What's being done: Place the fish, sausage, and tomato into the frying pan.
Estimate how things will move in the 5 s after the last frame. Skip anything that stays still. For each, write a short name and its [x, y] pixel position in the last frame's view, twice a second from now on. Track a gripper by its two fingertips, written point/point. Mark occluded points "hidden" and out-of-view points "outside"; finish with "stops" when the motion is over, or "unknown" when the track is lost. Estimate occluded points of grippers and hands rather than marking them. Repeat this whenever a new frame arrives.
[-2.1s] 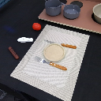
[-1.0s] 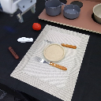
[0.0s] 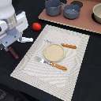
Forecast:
brown sausage: [14, 53] [14, 53] [14, 53] [14, 53] [14, 53] [22, 44] [32, 33] [41, 21] [50, 13] [60, 5] [66, 5]
gripper: [6, 48]/[19, 39] [6, 53]/[18, 45] [7, 55]/[18, 47] [8, 55]/[18, 48] [11, 53]/[15, 50] [12, 52]/[14, 50] [25, 38]/[27, 36] [39, 21]/[41, 19] [50, 9]/[52, 8] [59, 5]/[60, 4] [65, 5]/[66, 3]

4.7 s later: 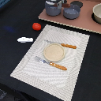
brown sausage: [62, 5] [69, 4] [74, 3] [74, 5] [74, 7] [71, 12] stops
gripper: [61, 5]/[63, 4] [67, 4]/[68, 3] [72, 3]/[73, 2] [74, 4]/[75, 2] [73, 7]/[74, 5] [71, 7]/[76, 1] outside outside outside outside [46, 4]/outside

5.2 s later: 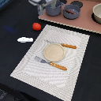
white toy fish: [25, 40] [25, 40] [25, 40] [25, 40] [25, 40] hidden hidden [23, 41] hidden [40, 27] [55, 10]
gripper: [42, 11]/[53, 5] [35, 24]/[44, 17] [32, 30]/[37, 21] [28, 35]/[31, 26] [25, 40]/[27, 31] [25, 44]/[27, 34] [25, 46]/[27, 36] [26, 43]/[26, 40] [31, 39]/[32, 36] [44, 25]/[44, 22] [58, 9]/[57, 7]

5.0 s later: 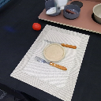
brown sausage: [71, 12] [71, 12] [71, 12] [71, 12] [71, 12] [71, 12] [73, 11] stops
white toy fish: [55, 10] hidden hidden hidden [74, 3] [71, 10] [68, 11] stops
gripper: [58, 9]/[57, 7] outside outside outside [79, 1]/outside [77, 7]/[74, 3] outside outside outside outside outside

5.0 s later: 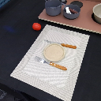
red tomato: [37, 27] [37, 27] [37, 27] [37, 27] [37, 27] [37, 27] [37, 27] [37, 27] [37, 27] [37, 26] [38, 25]
gripper: outside [60, 1]/outside [54, 9]/[54, 1] [48, 17]/[48, 9] [41, 22]/[42, 14] [38, 24]/[40, 16] [37, 27]/[38, 19] [36, 30]/[38, 22] [35, 31]/[40, 24] [35, 30]/[39, 26] [40, 24]/[43, 20]

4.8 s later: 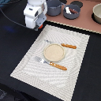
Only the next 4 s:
red tomato: [38, 25] hidden hidden hidden hidden [74, 3] [72, 8] [73, 9] [74, 11]
gripper: [37, 28]/[41, 24] [45, 19]/[48, 14] [56, 8]/[58, 4] outside outside [74, 6]/[75, 2] [72, 9]/[73, 5] [76, 4]/outside outside

